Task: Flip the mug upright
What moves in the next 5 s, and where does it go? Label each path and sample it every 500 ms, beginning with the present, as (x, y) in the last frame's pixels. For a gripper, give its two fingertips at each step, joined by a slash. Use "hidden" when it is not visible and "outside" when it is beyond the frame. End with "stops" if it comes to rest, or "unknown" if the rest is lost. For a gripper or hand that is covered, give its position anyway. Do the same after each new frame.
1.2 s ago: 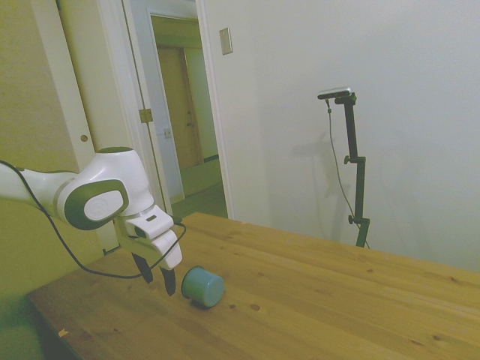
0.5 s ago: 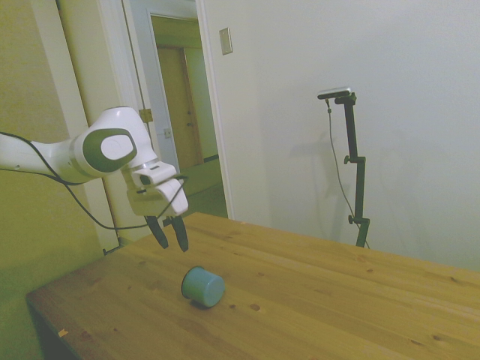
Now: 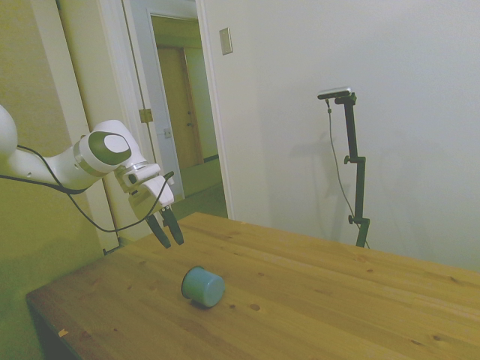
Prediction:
teal enamel mug: (203, 286) (203, 286) (203, 286) (203, 286) (203, 286) (203, 286) (203, 286) (203, 286) (203, 286) (204, 286) (204, 268)
gripper: (180, 242)/(169, 245) (182, 243)/(173, 252) (183, 251)/(174, 260) (181, 254)/(173, 263) (184, 258)/(179, 268) (193, 266)/(188, 276) (203, 267)/(199, 278) (208, 269)/(203, 281) (212, 271)/(207, 282) (211, 276)/(209, 282) (211, 278)/(210, 280)

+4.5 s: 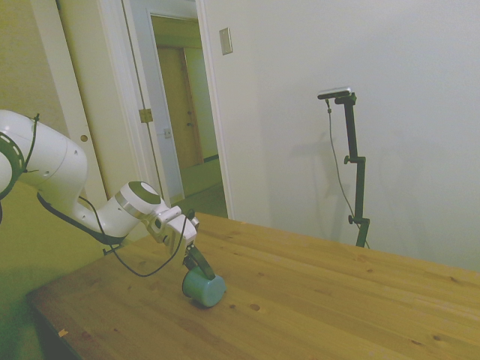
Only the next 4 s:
teal enamel mug: (204, 286) (204, 268) (204, 249) (214, 248) (226, 252) (238, 255) (240, 256) (243, 256) (247, 256)
gripper: (211, 276)/(209, 282) (211, 278)/(210, 280) (214, 259)/(214, 259) (235, 261)/(235, 261) (246, 262)/(246, 262) (250, 266)/(250, 266) (249, 266)/(249, 266) (259, 263)/(255, 260) (257, 235)/(244, 227)

